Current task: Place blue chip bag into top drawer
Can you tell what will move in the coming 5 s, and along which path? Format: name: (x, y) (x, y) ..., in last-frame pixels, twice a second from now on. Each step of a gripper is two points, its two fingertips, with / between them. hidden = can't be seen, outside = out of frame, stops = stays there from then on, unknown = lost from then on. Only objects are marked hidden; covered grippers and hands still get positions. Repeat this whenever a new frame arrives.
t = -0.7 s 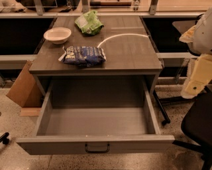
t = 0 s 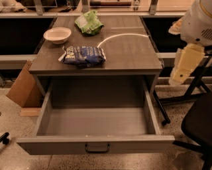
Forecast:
blue chip bag: (83, 56) (83, 56) (83, 56) (83, 56) (83, 56) (83, 56) (83, 56) (84, 56) (85, 56) (84, 59) (83, 66)
robot gripper with yellow fingers: (173, 84)/(170, 31) (158, 76)/(155, 28) (142, 69)/(140, 25) (124, 64)/(123, 25) (107, 66)/(107, 31) (95, 68)/(97, 36) (90, 70)/(92, 39) (93, 63)/(94, 49) (94, 60)/(94, 51) (93, 61)/(94, 52) (92, 68)/(93, 59)

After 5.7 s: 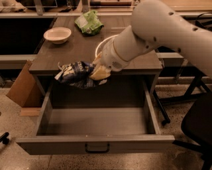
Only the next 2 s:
blue chip bag: (82, 75) (76, 89) (71, 104) (72, 110) (74, 116)
robot gripper with yellow fingers: (90, 77)/(92, 68) (85, 92)/(87, 84) (79, 106)/(81, 99) (79, 112)/(87, 93) (80, 118)/(92, 88)

